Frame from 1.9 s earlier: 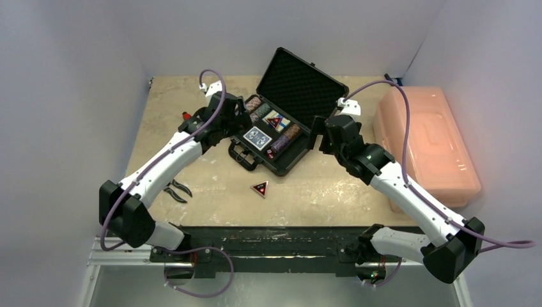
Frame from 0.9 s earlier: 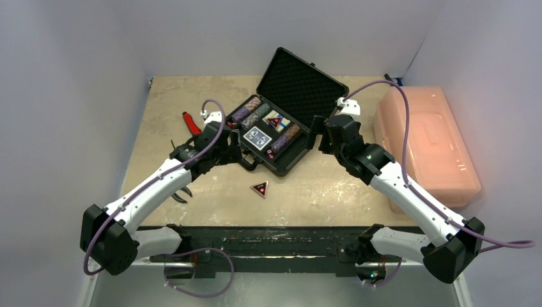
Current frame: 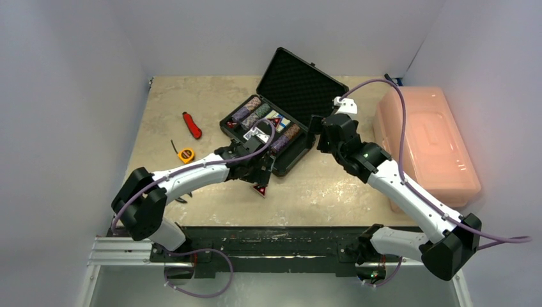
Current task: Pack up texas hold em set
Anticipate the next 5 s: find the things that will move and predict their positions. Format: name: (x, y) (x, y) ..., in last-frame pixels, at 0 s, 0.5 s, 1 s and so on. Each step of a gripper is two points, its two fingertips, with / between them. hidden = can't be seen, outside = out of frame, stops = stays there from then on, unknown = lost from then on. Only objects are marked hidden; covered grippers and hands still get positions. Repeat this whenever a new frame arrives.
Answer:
black and red triangular token: (260, 189) (260, 189) (260, 189) (260, 189) (260, 189) (260, 189) (260, 189) hidden hidden hidden (256, 153)
robot's left gripper: (243, 174)/(265, 181) (246, 181)/(268, 188) (248, 183)/(269, 191) (249, 185)/(268, 192) (251, 186)/(268, 192) (253, 186)/(268, 192) (253, 186)/(268, 192) (250, 184)/(265, 190) (247, 180)/(262, 186) (245, 164)/(261, 166) (244, 150)/(260, 149)

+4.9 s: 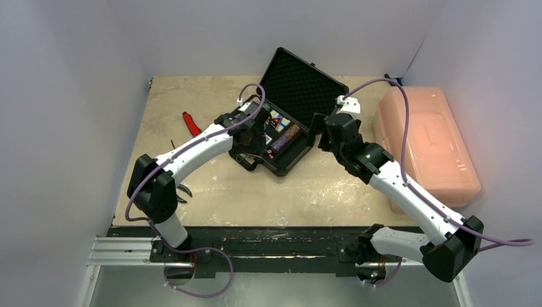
black and red triangular token: (256, 153) (255, 145) (256, 142) (257, 140) stops
robot's left gripper: (243, 151)/(260, 150) (244, 146)/(259, 141) (246, 146)/(260, 138) (249, 147)/(261, 138) (250, 143)/(262, 134) (251, 144)/(263, 135) (251, 143)/(264, 134) (251, 142)/(264, 133) (251, 142)/(266, 131) (247, 140)/(267, 125) (234, 133)/(258, 122)

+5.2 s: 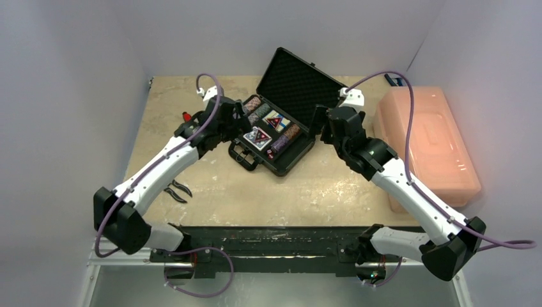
black poker case: (284, 113) (284, 113) (284, 113) (284, 113) (284, 113) (284, 113) (283, 113) (280, 112) (276, 114) (274, 116) (273, 119)
robot's left gripper: (224, 134)/(248, 125) (198, 149)/(225, 143) (185, 165)/(213, 165) (186, 171)/(214, 172) (196, 171)/(222, 174) (219, 154)/(242, 155) (249, 124)/(270, 123) (262, 117)/(281, 114) (271, 107)/(289, 102) (274, 101)/(292, 95) (268, 113)/(286, 107)
robot's right gripper: (312, 124)/(340, 127) (315, 96)/(343, 100) (328, 62)/(356, 69) (341, 55)/(363, 63) (350, 74)/(353, 76) (338, 84)/(339, 84) (335, 85)/(335, 86) (322, 92)/(323, 92) (310, 100)/(310, 101) (306, 103)/(306, 103) (304, 103)/(304, 103)

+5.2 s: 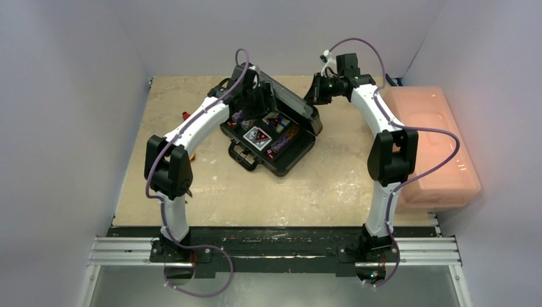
black poker case: (272, 121) (271, 125) (270, 128) (270, 129) stops
robot's left gripper: (263, 117)/(281, 111) (255, 124)/(274, 119) (249, 132)/(269, 128) (243, 142)/(263, 138) (237, 147)/(257, 144) (230, 141)/(251, 138) (213, 154)/(235, 149) (204, 170)/(223, 163) (207, 172)/(224, 165) (211, 175)/(226, 168) (221, 170)/(227, 167)
robot's right gripper: (301, 104)/(301, 104) (297, 108)/(297, 108) (293, 112)/(294, 112) (287, 117)/(288, 117) (279, 125)/(282, 125) (278, 128)/(281, 128) (269, 132)/(273, 132) (254, 135)/(257, 134) (252, 136)/(254, 136) stops

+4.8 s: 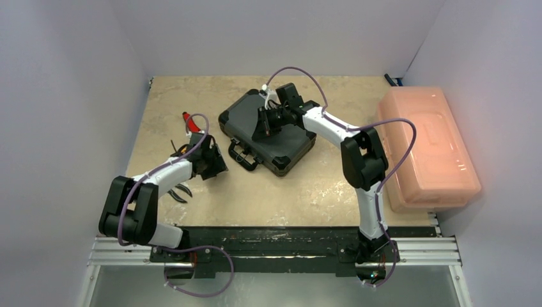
robot's left gripper: (216, 174)/(226, 169) (228, 165)/(231, 164) (234, 164)/(236, 163) (236, 160)/(237, 159) (237, 157)/(238, 156) (238, 154)/(239, 154) (239, 151)/(240, 151) (241, 149)/(242, 149) (242, 149)/(243, 148) (243, 150)/(244, 149) (245, 153)/(246, 153)

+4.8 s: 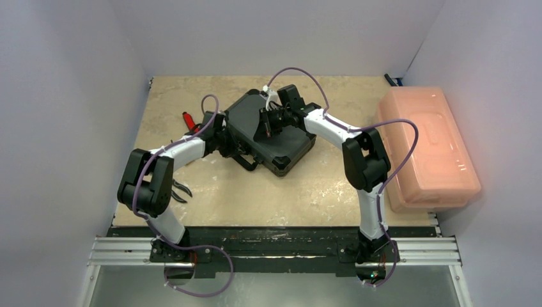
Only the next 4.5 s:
robot's left gripper: (244, 151)/(245, 151) (245, 154)/(246, 153) (244, 154)/(245, 154) (243, 155)/(244, 155) (243, 155)/(244, 155) (244, 155)/(244, 155) (236, 147)/(239, 145) (217, 137)/(233, 132) (201, 137)/(224, 136) (175, 145)/(203, 146)
robot's right gripper: (255, 140)/(255, 140) (255, 141)/(256, 141) (256, 141)/(256, 141) (256, 141)/(256, 141) (256, 141)/(256, 141) (256, 141)/(257, 141) (257, 144)/(262, 143) (260, 130)/(269, 127) (264, 114)/(282, 106) (278, 113)/(300, 104)

